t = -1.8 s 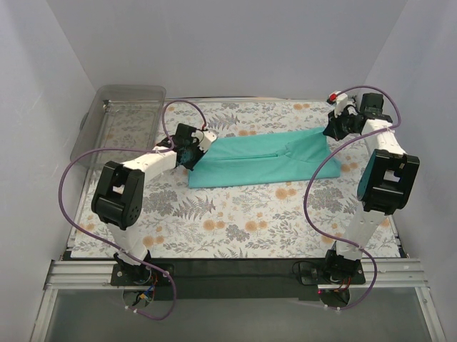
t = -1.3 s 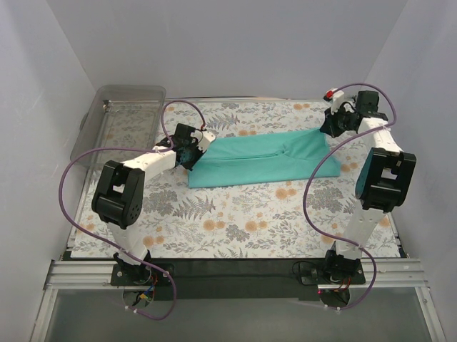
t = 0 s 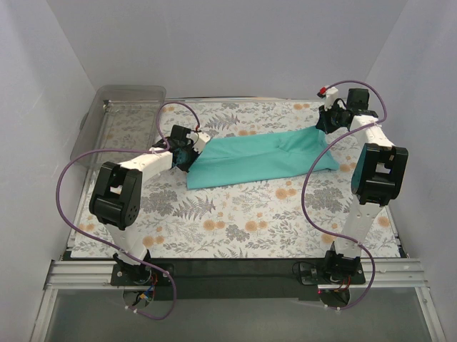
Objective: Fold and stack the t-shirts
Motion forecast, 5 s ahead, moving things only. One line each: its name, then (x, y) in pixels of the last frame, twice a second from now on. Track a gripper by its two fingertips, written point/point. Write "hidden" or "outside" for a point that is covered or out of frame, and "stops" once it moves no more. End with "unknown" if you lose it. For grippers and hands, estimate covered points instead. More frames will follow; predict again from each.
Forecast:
robot's left gripper: (187, 165)/(189, 166) (188, 163)/(190, 164) (188, 162)/(190, 163) (189, 163)/(190, 164) (182, 152)/(195, 161) (176, 155)/(199, 157) (187, 192)/(205, 183) (186, 188)/(201, 176) (190, 185)/(192, 183) (186, 187)/(188, 186) (177, 188)/(190, 179)
robot's right gripper: (316, 127)/(317, 126) (318, 124)/(319, 124) (317, 124)/(318, 124) (316, 125)/(317, 124) (312, 125)/(321, 122) (336, 155)/(344, 154) (333, 168)/(340, 169) (333, 169)/(339, 169) (334, 169)/(338, 169) (338, 168)/(339, 168) (347, 163)/(354, 161)

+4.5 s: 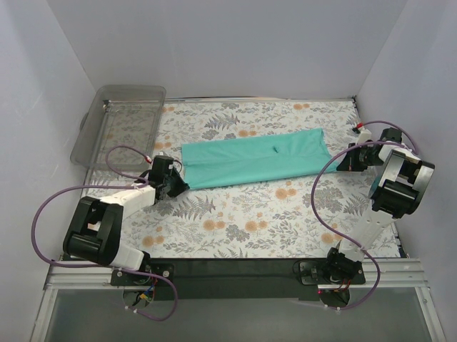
teal t-shirt: (259, 159) (259, 160) (258, 161) (258, 161) (258, 161) (258, 161) (258, 161) (258, 161) (263, 159) (269, 155) (270, 155)
robot's left gripper: (186, 188)/(188, 186) (176, 188)/(190, 178) (196, 182)/(207, 176) (188, 187)/(202, 180) (180, 152)/(200, 147) (187, 146)/(203, 145) (175, 142)/(194, 141) (165, 152)/(186, 151) (164, 158)/(184, 156) (175, 165)/(194, 163) (174, 161)/(193, 159)
robot's right gripper: (338, 169)/(339, 169) (347, 161)/(354, 160) (312, 166)/(314, 165) (319, 170)/(322, 169) (328, 154)/(335, 151) (321, 169)/(328, 167) (327, 174)/(337, 175) (329, 171)/(338, 173) (337, 162)/(338, 162) (338, 139)/(346, 138) (319, 144)/(338, 132)

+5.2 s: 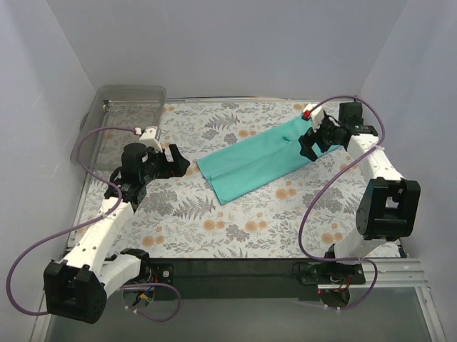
teal t-shirt: (270, 155) (270, 155) (270, 155) (270, 155) (266, 176) (264, 186) (264, 186) (264, 186) (258, 184) (249, 182) (240, 179)
robot's left gripper: (169, 163)/(189, 162) (168, 171)/(188, 171) (159, 169)/(180, 168) (156, 169)/(178, 167) (161, 169)/(182, 168) (190, 175)/(206, 174) (237, 151)/(249, 149) (255, 148)/(264, 147) (260, 151)/(267, 151) (261, 150)/(263, 150) (235, 147)/(237, 147)
robot's right gripper: (299, 153)/(313, 136) (250, 209)/(242, 188) (232, 205)/(227, 191) (224, 200)/(223, 198) (235, 227)/(235, 226) (260, 245)/(249, 227) (303, 171)/(317, 160) (311, 170)/(326, 165) (311, 171)/(325, 166) stops

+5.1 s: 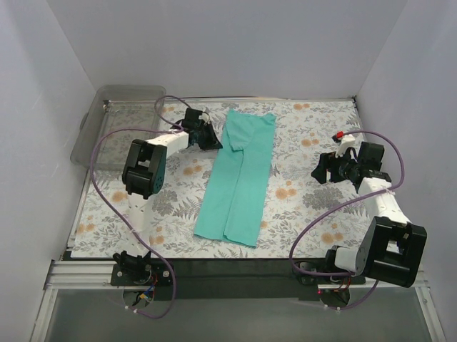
robot's left gripper: (221, 148)/(223, 147) (207, 151)/(218, 147) (200, 152)/(212, 149) (208, 178)/(218, 174) (232, 184)/(243, 181) (238, 191)/(249, 189) (239, 191)/(249, 189) (237, 178)/(251, 179) (204, 165)/(220, 189) (212, 219)/(211, 244) (214, 233)/(213, 250)
robot's right gripper: (313, 173)/(327, 169) (294, 144)/(305, 142) (261, 113)/(266, 114) (260, 115)/(264, 117) (259, 116)/(261, 117) (261, 113)/(262, 114) (264, 109)/(266, 111) (273, 117)/(280, 120) (277, 176)/(282, 151) (262, 243)/(253, 222) (256, 251)/(247, 233)

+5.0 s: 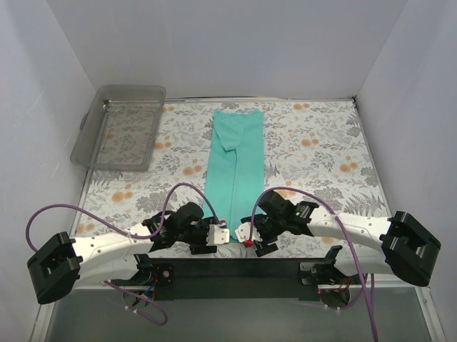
robot's left gripper: (214, 233)/(213, 249) (214, 229)/(214, 244) (210, 222)/(211, 242) (204, 226)/(203, 245) (208, 227)/(207, 244) (210, 227)/(209, 239) (210, 231)/(210, 235) (210, 231)/(210, 235) (210, 232)/(209, 235) (210, 234)/(210, 237) (215, 230)/(215, 234)
robot's right gripper: (256, 251)/(247, 232) (257, 247)/(249, 228) (263, 251)/(253, 233) (262, 252)/(253, 236) (261, 248)/(254, 234) (261, 246)/(254, 232) (261, 248)/(254, 234) (258, 246)/(252, 234) (255, 241)/(252, 234) (253, 237)/(253, 236) (258, 231)/(258, 229)

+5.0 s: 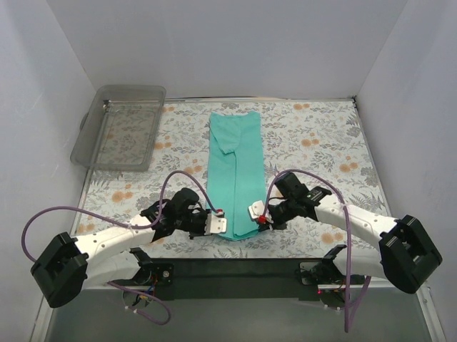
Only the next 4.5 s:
teal t-shirt: (236, 176) (236, 167) (237, 161) (238, 157) (239, 155) (240, 152) stops
robot's left gripper: (216, 230)/(216, 233) (220, 206)/(219, 209) (223, 175)/(223, 178) (223, 161)/(224, 164) (221, 155)/(221, 157) (222, 152)/(222, 155) (221, 149)/(222, 152) (214, 123)/(225, 137) (226, 152)/(230, 155) (223, 160)/(227, 161)
robot's right gripper: (258, 231)/(258, 229) (261, 210)/(261, 208) (261, 181)/(260, 180) (258, 163)/(258, 162) (256, 152)/(256, 151) (256, 149)/(256, 148) (255, 150)/(257, 146) (259, 129)/(262, 126) (251, 155)/(251, 154) (252, 160)/(252, 159)

